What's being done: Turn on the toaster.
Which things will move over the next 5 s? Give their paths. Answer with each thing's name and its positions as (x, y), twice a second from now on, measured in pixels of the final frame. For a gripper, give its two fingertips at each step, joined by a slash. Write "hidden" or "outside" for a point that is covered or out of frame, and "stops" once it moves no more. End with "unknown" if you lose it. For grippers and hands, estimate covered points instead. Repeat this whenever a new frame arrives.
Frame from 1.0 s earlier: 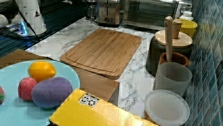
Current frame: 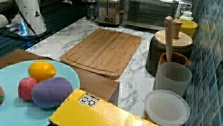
black toaster lever: (107, 5) (107, 5) (107, 5) (107, 5) (107, 5) (107, 5) (106, 6) (106, 7) (106, 10) (107, 12) (107, 14)
robot gripper: outside outside outside outside outside (105, 4)/(107, 4) (105, 5)/(107, 5) (105, 6)/(108, 6) (106, 9)/(108, 9) (106, 11)/(108, 11) (106, 13)/(109, 13)

